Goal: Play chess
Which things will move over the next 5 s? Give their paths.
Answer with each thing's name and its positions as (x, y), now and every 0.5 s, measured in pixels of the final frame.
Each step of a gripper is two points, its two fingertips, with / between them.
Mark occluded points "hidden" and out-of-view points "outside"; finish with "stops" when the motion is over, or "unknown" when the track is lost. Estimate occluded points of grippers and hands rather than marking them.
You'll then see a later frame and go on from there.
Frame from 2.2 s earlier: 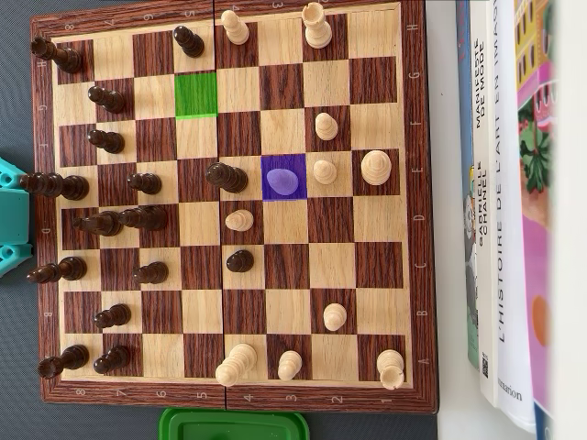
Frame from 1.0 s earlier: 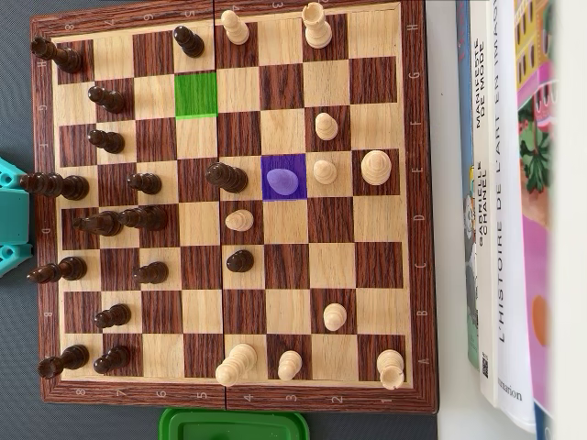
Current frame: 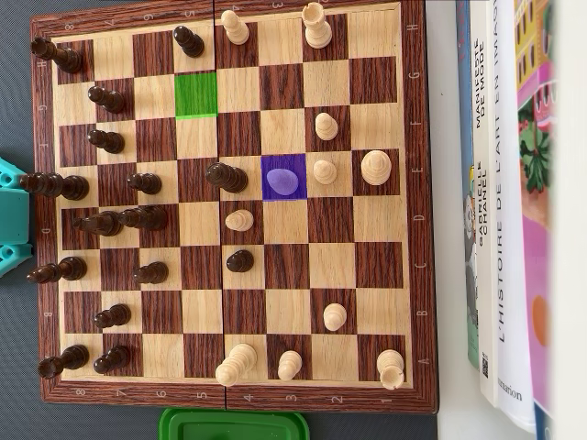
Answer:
gripper: outside outside outside outside outside outside outside (157, 156)/(158, 193) (163, 164)/(161, 195) (222, 156)/(218, 196) (252, 142)/(249, 179)

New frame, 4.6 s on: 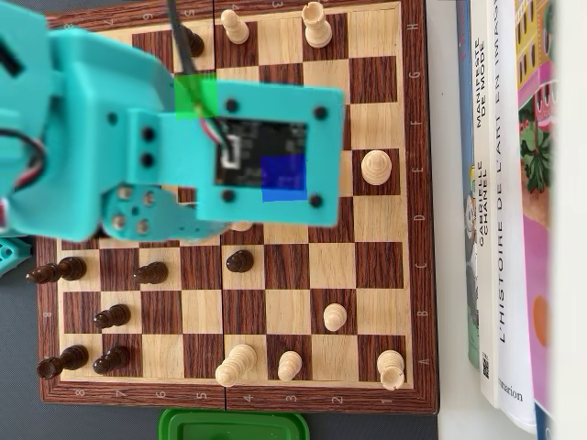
gripper: (241, 152)/(237, 191) (253, 145)/(250, 181) (273, 148)/(270, 182) (281, 156)/(278, 183) (286, 166)/(282, 192) (285, 167)/(282, 193) (284, 167)/(281, 192) (283, 167)/(281, 181) (283, 167)/(282, 173) (282, 163)/(282, 169) (271, 155)/(271, 162)

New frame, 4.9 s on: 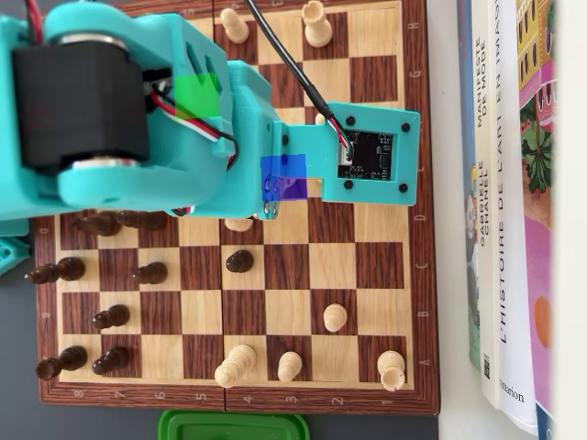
white chess bishop: (284, 178) (261, 165) (219, 135) (190, 101) (179, 70) (180, 79) (181, 87) stops
gripper: (279, 158)/(278, 165) (265, 145)/(264, 152) (206, 113)/(206, 120) (177, 78)/(177, 84) (170, 54)/(171, 60) (170, 68)/(170, 74) (171, 71)/(172, 77) (172, 71)/(173, 87) (172, 70)/(174, 93) (168, 57)/(171, 81) (157, 36)/(162, 63)

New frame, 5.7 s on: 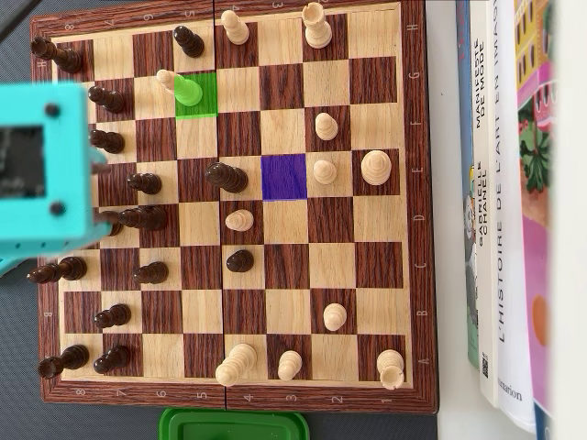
gripper: (108, 172)/(108, 204) (134, 210)/(132, 240) (165, 212)/(164, 242) (175, 211)/(173, 245) (164, 210)/(162, 247) (118, 206)/(118, 249) outside outside outside outside outside

